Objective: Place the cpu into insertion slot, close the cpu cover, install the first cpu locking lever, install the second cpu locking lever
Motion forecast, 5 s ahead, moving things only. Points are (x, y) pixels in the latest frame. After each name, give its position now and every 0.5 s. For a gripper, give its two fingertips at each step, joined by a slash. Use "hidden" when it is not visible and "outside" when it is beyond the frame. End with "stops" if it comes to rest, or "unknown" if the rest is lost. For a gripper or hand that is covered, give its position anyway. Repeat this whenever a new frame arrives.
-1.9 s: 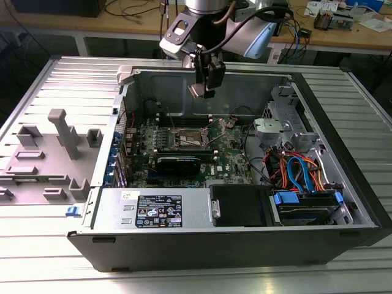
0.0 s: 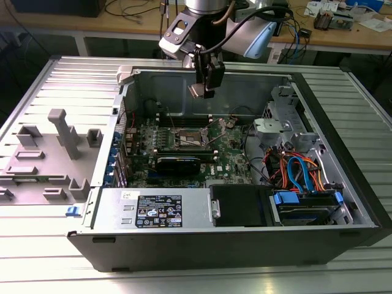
silver CPU chip: (199, 90) (198, 91) (198, 93) (197, 94) (197, 95) (196, 96) (196, 97) (195, 98) (195, 99) (194, 103) (194, 107)
gripper: (208, 97)/(201, 85) (208, 97)/(201, 85) (205, 98)/(199, 86) (204, 101)/(200, 89) (202, 103)/(198, 91) (201, 103)/(197, 91) (200, 103)/(197, 91) (199, 103)/(196, 91) (198, 106)/(196, 94) (197, 110)/(195, 98) (197, 116)/(195, 103)

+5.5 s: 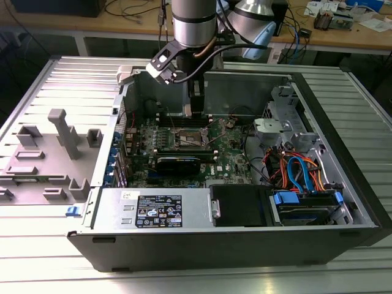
silver CPU chip: (194, 110) (194, 111) (194, 111) (194, 112) (194, 116) (193, 119) (193, 121) (193, 121) (192, 123) (191, 127) (190, 131)
gripper: (196, 118)/(195, 105) (196, 118)/(195, 106) (196, 118)/(195, 106) (196, 119)/(195, 107) (196, 123)/(195, 110) (196, 128)/(195, 115) (196, 128)/(195, 116) (196, 128)/(195, 116) (196, 128)/(195, 116) (194, 136)/(193, 123) (193, 139)/(192, 126)

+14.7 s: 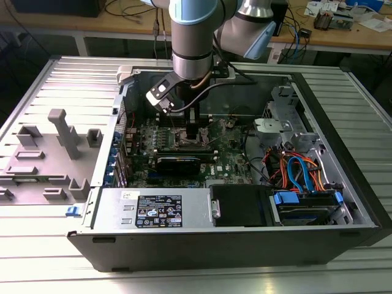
gripper: (192, 139)/(191, 127) (191, 136)/(191, 131) (191, 134)/(191, 133) (191, 134)/(191, 133) (191, 134)/(191, 133) (191, 133)/(191, 133) (191, 132)/(191, 131) (191, 131)/(191, 131) (193, 131)/(193, 131) (193, 130)/(193, 130) (194, 126)/(194, 126)

